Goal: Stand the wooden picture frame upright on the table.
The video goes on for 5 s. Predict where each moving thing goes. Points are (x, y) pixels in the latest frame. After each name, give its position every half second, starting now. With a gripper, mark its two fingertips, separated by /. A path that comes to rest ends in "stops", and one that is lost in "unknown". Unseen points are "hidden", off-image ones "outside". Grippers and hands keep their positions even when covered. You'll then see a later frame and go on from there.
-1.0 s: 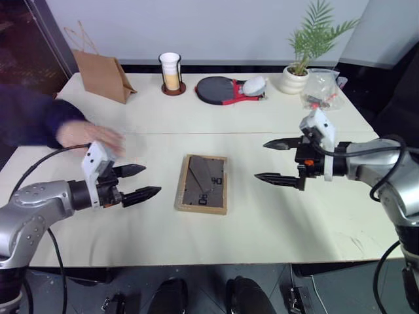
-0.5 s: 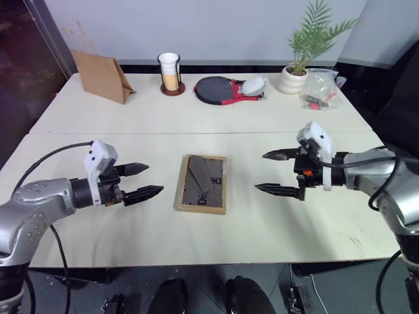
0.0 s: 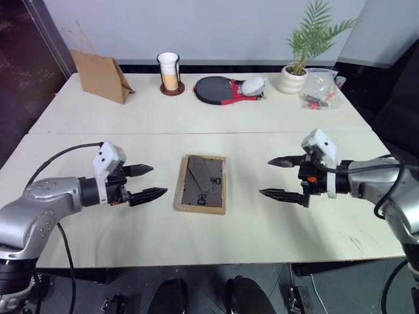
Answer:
wooden picture frame: (202, 184) (202, 184) (201, 189) (201, 194) (202, 195) (197, 196) (187, 192) (185, 174) (191, 170) (192, 167) (190, 166)
left gripper: (154, 168)/(168, 190) (162, 182)/(164, 180) (168, 196)/(170, 194) (174, 210)/(176, 208) (171, 211)/(175, 208) (178, 205)/(184, 200) (185, 211)/(191, 207) (186, 198)/(191, 193) (191, 195)/(195, 190) (192, 192)/(197, 187) (191, 191)/(195, 185)
right gripper: (267, 163)/(259, 191) (251, 175)/(249, 173) (238, 184)/(237, 182) (225, 193)/(226, 191) (230, 201)/(230, 199) (223, 209)/(221, 207) (211, 207)/(209, 206) (230, 158)/(228, 156) (200, 146)/(190, 162) (193, 139)/(179, 166) (205, 133)/(193, 162)

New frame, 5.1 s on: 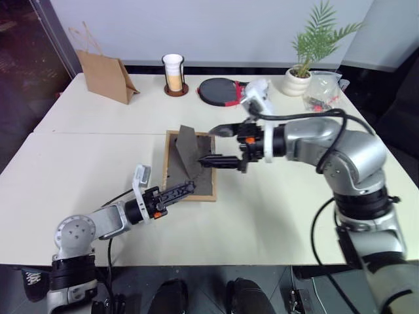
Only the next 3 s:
wooden picture frame: (190, 166) (195, 158) (201, 150) (203, 154) (209, 159) stops
left gripper: (191, 190)/(195, 185) (196, 183)/(201, 178) (199, 178)/(205, 172) (179, 180)/(188, 175) (134, 167)/(148, 184) (142, 165)/(156, 184) (149, 164)/(163, 184)
right gripper: (208, 132)/(197, 160) (214, 125)/(207, 137) (200, 131)/(198, 126) (200, 137)/(201, 142) (198, 139)/(212, 177) (228, 147)/(234, 177) (259, 154)/(256, 176)

